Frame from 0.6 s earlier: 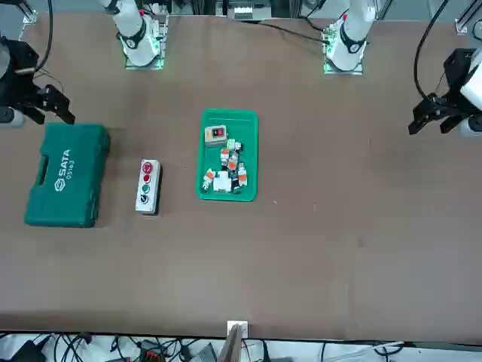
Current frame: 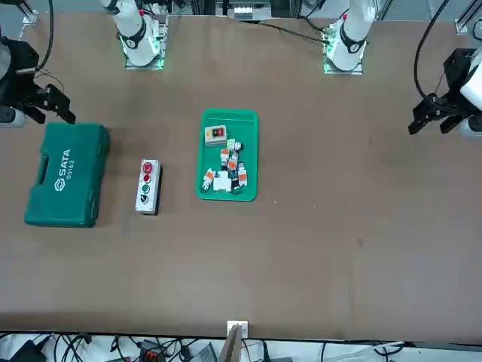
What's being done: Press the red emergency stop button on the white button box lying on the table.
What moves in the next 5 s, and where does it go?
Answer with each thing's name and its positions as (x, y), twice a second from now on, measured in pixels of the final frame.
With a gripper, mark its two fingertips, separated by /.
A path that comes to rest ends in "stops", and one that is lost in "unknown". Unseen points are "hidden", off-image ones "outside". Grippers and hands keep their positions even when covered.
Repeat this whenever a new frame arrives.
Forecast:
left gripper: (74, 122)/(43, 123) (76, 124)/(45, 124) (79, 128)/(52, 128) (76, 130)/(63, 130) (89, 131)/(82, 131) (106, 132)/(104, 132) (129, 150)/(127, 150) (142, 164)/(140, 164) (148, 167)/(145, 167) stops

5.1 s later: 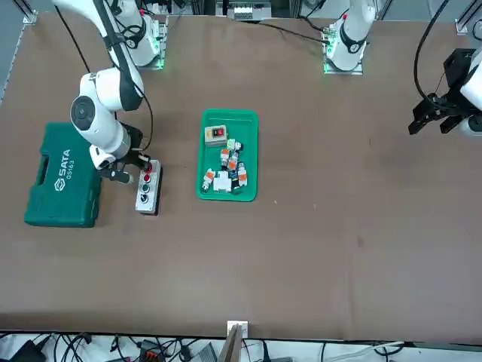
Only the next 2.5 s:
left gripper: (149, 167)/(147, 168) (149, 169)/(147, 170) (149, 168)/(147, 169) (130, 155)/(128, 156) (112, 142)/(109, 143) (102, 135)/(99, 137)

